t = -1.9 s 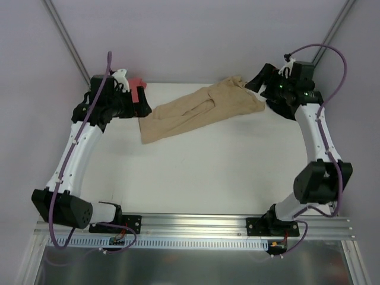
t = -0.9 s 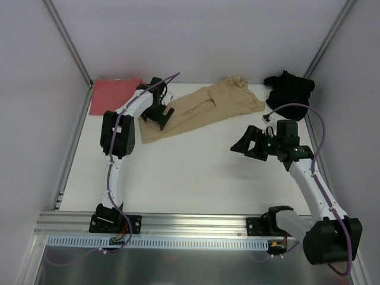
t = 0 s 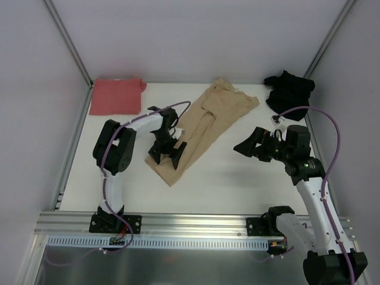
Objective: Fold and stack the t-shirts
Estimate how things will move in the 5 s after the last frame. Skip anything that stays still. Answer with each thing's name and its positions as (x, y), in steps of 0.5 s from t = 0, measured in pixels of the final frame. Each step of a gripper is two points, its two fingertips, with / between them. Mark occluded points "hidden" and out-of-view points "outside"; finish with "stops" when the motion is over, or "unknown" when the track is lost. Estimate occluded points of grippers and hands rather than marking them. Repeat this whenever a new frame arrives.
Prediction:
tan t-shirt: (204, 128) (206, 149) (208, 152) (208, 152) (206, 147) (205, 143) (204, 140) stops
robot's left gripper: (160, 164)/(177, 169) (186, 203)/(204, 211) (193, 156)/(211, 168) (171, 166)/(188, 178) (174, 166)/(192, 179) (174, 166)/(192, 179) (175, 166)/(194, 177) (205, 135)/(221, 139) (203, 135)/(217, 135) (198, 135)/(212, 134) (202, 134)/(213, 133)
robot's right gripper: (235, 148)/(248, 151) (237, 153)/(250, 156) (229, 139)/(243, 145) (208, 108)/(221, 115) (204, 107)/(216, 115) (199, 92)/(207, 102) (209, 91)/(219, 101) (228, 138)/(242, 141) (230, 153)/(245, 156) stops

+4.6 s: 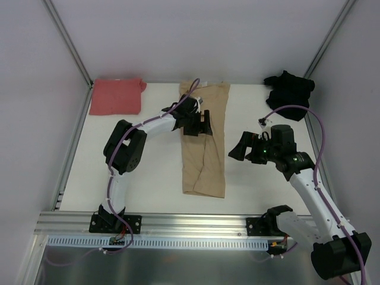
robot's left gripper: (198, 135)/(212, 134) (203, 134)/(213, 133) (205, 135)/(211, 134) (207, 134)/(212, 134) (209, 135)/(209, 135) (209, 128)/(209, 128) (205, 135)/(205, 135) (193, 140)/(210, 138) (192, 162)/(210, 163) (183, 189)/(201, 190) (194, 188)/(212, 189)
robot's right gripper: (230, 154)/(246, 156) (231, 155)/(247, 158) (231, 155)/(248, 158) (231, 156)/(248, 158) (231, 159)/(247, 161) (230, 160)/(246, 162) (230, 159)/(246, 162) (230, 159)/(246, 162) (229, 163)/(245, 166) (228, 173)/(243, 176) (228, 173)/(243, 177)

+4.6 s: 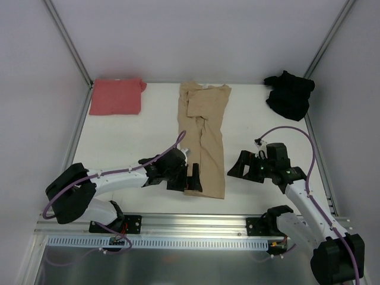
robot's left gripper: (184, 189)/(202, 190) (195, 188)/(213, 189) (188, 186)/(206, 188) (175, 196)/(192, 198) (178, 192)/(195, 193) (187, 192)/(192, 192) (189, 192)/(190, 192) (182, 190)/(199, 192) (159, 181)/(179, 183) (148, 184)/(168, 186) (146, 185)/(167, 188)
robot's right gripper: (228, 173)/(243, 176) (228, 173)/(243, 177) (227, 176)/(241, 180) (222, 188)/(234, 192) (214, 190)/(225, 193) (215, 192)/(225, 195) (216, 191)/(227, 195) (209, 187)/(225, 187) (199, 182)/(219, 177) (191, 182)/(208, 177) (194, 185)/(205, 182)

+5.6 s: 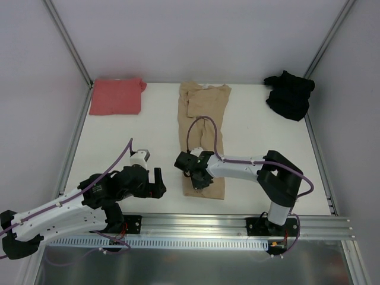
robot's left gripper: (145, 187)/(165, 189) (144, 187)/(165, 189) (144, 187)/(165, 189) (144, 188)/(164, 190) (143, 187)/(164, 190) (143, 188)/(164, 190) (144, 188)/(164, 190) (144, 188)/(164, 190) (148, 188)/(168, 190) (183, 191)/(199, 191) (197, 192)/(198, 192)
robot's right gripper: (202, 186)/(202, 186) (214, 186)/(214, 186) (225, 187)/(225, 187) (211, 187)/(211, 187) (195, 189)/(212, 184) (208, 191)/(228, 186) (214, 194)/(232, 190) (218, 193)/(219, 192) (224, 193)/(224, 193) stops

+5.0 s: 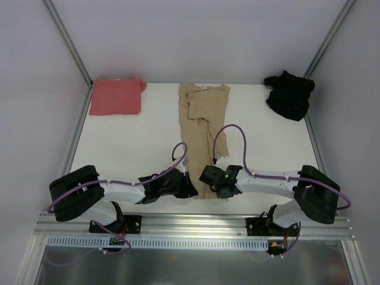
tan t-shirt: (205, 138) (206, 139) (205, 140) (205, 141) (204, 142) (204, 142) (204, 142) (204, 142) (204, 142) (204, 143) (204, 146)
robot's left gripper: (197, 192)/(198, 192) (196, 193)/(196, 193) (190, 193)/(190, 193) (188, 194)/(188, 194) (186, 195)/(187, 195) (183, 192)/(199, 195) (176, 193)/(192, 196) (178, 193)/(194, 196) (186, 194)/(191, 195) (188, 197)/(189, 197) (185, 195)/(185, 195)
robot's right gripper: (225, 193)/(225, 193) (226, 194)/(227, 194) (227, 194)/(227, 194) (227, 194)/(227, 194) (221, 196)/(241, 193) (224, 195)/(245, 193) (227, 194)/(247, 194) (221, 191)/(240, 193) (222, 195)/(226, 196) (225, 197)/(225, 197) (226, 202)/(226, 202)

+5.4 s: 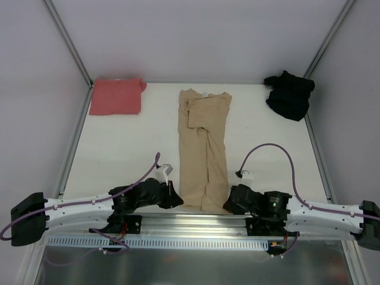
tan t-shirt: (204, 150) (204, 149) (204, 144) (204, 138) stops
robot's left gripper: (183, 201)/(183, 201) (184, 199)/(184, 199) (186, 189)/(186, 189) (182, 172)/(183, 172) (189, 159)/(189, 159) (169, 151)/(186, 150) (168, 154)/(186, 154) (172, 172)/(188, 171) (178, 171)/(193, 170) (177, 171)/(192, 169) (172, 155)/(188, 155)
robot's right gripper: (225, 206)/(225, 206) (225, 198)/(225, 198) (228, 186)/(228, 186) (224, 175)/(224, 175) (221, 158)/(221, 158) (216, 146)/(233, 146) (222, 145)/(240, 144) (224, 170)/(242, 170) (218, 174)/(234, 176) (216, 173)/(232, 174) (213, 152)/(230, 152)

